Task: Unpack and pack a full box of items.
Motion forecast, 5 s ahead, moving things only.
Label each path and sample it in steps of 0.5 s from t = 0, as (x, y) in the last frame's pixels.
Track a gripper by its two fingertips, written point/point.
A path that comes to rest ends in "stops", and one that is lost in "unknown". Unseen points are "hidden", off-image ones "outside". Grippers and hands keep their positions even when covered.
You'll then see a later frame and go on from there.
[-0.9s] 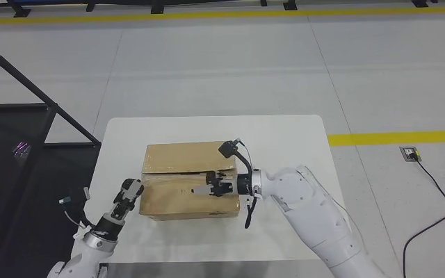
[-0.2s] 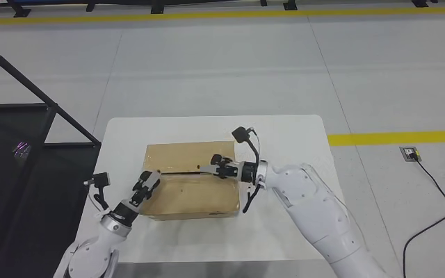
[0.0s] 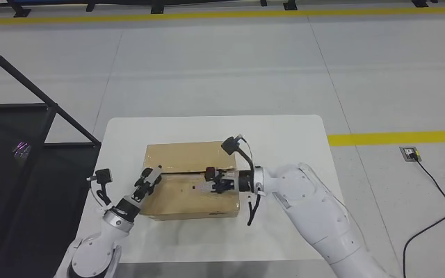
brown cardboard box: (190, 181) (190, 181) (190, 181) (190, 181) (190, 181) (190, 181) (198, 182) (202, 182) stops
robot's left gripper: (154, 172)/(160, 168) (144, 171)/(144, 169) (141, 176)/(141, 173) (140, 176)/(141, 174) (116, 180)/(117, 172) (134, 185)/(137, 179) (144, 190)/(147, 186) (152, 192)/(155, 190) (138, 191)/(135, 187) (130, 189)/(126, 182) (133, 188)/(129, 182)
robot's right gripper: (194, 189)/(206, 175) (188, 199)/(206, 185) (189, 178)/(206, 169) (194, 163)/(211, 163) (195, 181)/(206, 170) (189, 171)/(207, 169) (183, 169)/(200, 170) (164, 172)/(181, 176) (151, 175)/(168, 182) (158, 175)/(176, 185) (171, 170)/(189, 180)

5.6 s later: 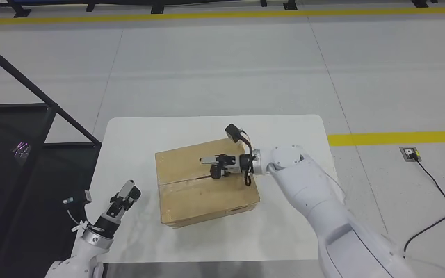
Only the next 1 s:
brown cardboard box: (205, 182) (210, 180) (214, 178)
robot's right gripper: (201, 159)/(213, 172) (219, 152)/(229, 166) (227, 149)/(233, 161)

